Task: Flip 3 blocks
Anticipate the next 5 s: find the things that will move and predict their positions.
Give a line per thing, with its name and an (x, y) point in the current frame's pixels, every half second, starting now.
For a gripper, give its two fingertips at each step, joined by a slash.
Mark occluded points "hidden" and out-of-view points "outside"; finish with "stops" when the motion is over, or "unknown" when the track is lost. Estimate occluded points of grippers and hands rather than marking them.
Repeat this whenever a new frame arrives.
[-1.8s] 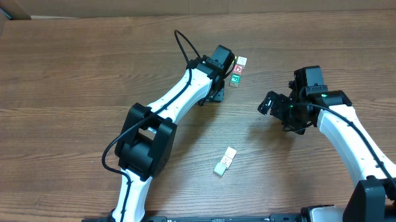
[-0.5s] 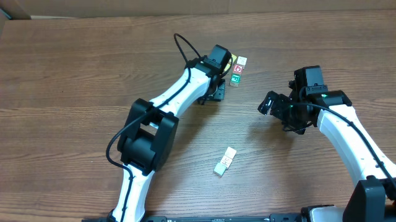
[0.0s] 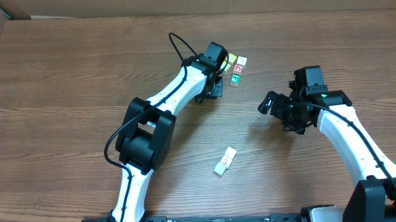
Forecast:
white leaf block with blue side: hidden (196, 122) (198, 143) hidden hidden hidden hidden hidden hidden hidden hidden
robot's left gripper: (207, 93)/(212, 93) (194, 123)/(201, 124) (199, 145)/(205, 147) (188, 165)/(196, 165) (204, 179)/(211, 180) (205, 180)/(212, 182) (204, 182)/(211, 184) (204, 178)/(217, 182) (205, 172)/(217, 176) (198, 180)/(198, 180) (203, 174)/(203, 174)

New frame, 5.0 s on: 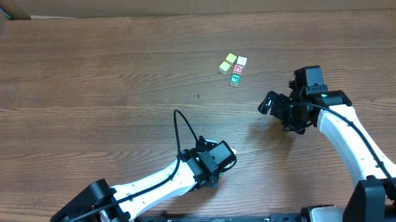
robot's left gripper: (203, 174)/(203, 174) (206, 172)/(206, 172) (194, 175)/(194, 175) (202, 183)/(202, 183) (203, 188)/(203, 188) (209, 194)/(209, 194) (209, 192)/(209, 192) (208, 187)/(208, 187) (208, 192)/(208, 192) (209, 186)/(209, 186) (209, 192)/(210, 192)
robot's right gripper: (259, 109)/(283, 122) (259, 109)/(283, 122) (259, 109)/(283, 122) (259, 109)/(283, 122) (259, 109)/(283, 122) (259, 109)/(283, 122) (259, 109)/(283, 122) (259, 109)/(283, 122) (259, 109)/(283, 122) (259, 109)/(283, 122) (256, 116)/(280, 131)

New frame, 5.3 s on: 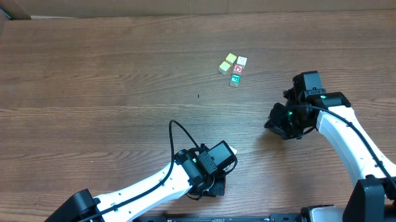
robot's left gripper: (214, 190)/(214, 190) (214, 188)/(214, 188) (213, 189)/(213, 189) (214, 188)/(214, 188) (205, 186)/(205, 186) (206, 194)/(206, 194) (211, 190)/(211, 190) stops
robot's right gripper: (266, 127)/(267, 128) (243, 130)/(243, 130) (240, 135)/(240, 135) (238, 138)/(238, 138) (238, 139)/(238, 139) (239, 139)/(239, 139) (239, 139)/(239, 139) (240, 145)/(240, 145) (238, 147)/(238, 147) stops

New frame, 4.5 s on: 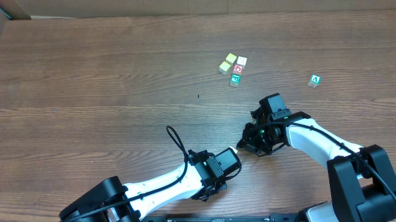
white block with drawing: hidden hidden hidden hidden (228, 165) hidden (220, 161) stops
cream block: (231, 153) (232, 153) (233, 155) (236, 161) (236, 164) (232, 163) stops
robot's left gripper: (210, 188)/(210, 188) (210, 188)/(210, 188) (208, 189)/(208, 189) (203, 180)/(203, 180) (200, 174)/(200, 174) (192, 173)/(193, 173) (180, 145)/(180, 145) (178, 169)/(193, 171) (201, 162)/(215, 169) (198, 166)/(210, 171) (199, 167)/(207, 170)
robot's right gripper: (238, 146)/(238, 146) (237, 147)/(237, 147) (236, 151)/(236, 151) (241, 161)/(241, 161) (242, 168)/(242, 168) (238, 160)/(245, 164) (245, 130)/(265, 138) (275, 118)/(300, 134) (282, 108)/(306, 125) stops

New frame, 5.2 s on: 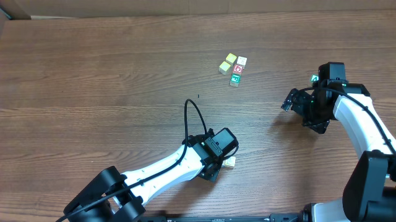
white leaf block with blue side: hidden hidden (204, 175) hidden hidden hidden hidden hidden (192, 162) (194, 163) (197, 163)
robot's left gripper: (200, 167)/(205, 170) (192, 171)/(199, 175) (188, 162)/(200, 165) (209, 181)/(210, 181) (210, 184)/(210, 184) (206, 182)/(207, 182) (198, 170)/(198, 170) (196, 155)/(196, 155) (177, 160)/(177, 160) (188, 167)/(188, 167) (190, 162)/(190, 162)

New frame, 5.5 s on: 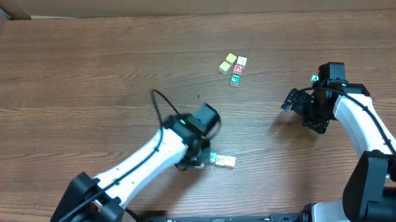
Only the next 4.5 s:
white leaf block with blue side: (199, 163) hidden hidden hidden hidden hidden hidden hidden (204, 156) (204, 156)
robot's left gripper: (196, 161)/(196, 161) (198, 178)/(198, 178) (197, 175)/(197, 175) (197, 169)/(197, 169) (196, 166)/(196, 166) (195, 169)/(195, 169) (192, 160)/(192, 160) (194, 157)/(194, 157) (202, 122)/(202, 122) (207, 123)/(207, 123)
robot's right gripper: (282, 107)/(306, 124) (282, 107)/(306, 124) (282, 107)/(306, 124) (282, 107)/(306, 124) (282, 107)/(306, 124) (282, 107)/(306, 124) (282, 107)/(306, 124) (282, 107)/(306, 124) (282, 107)/(306, 124) (283, 119)/(284, 120)

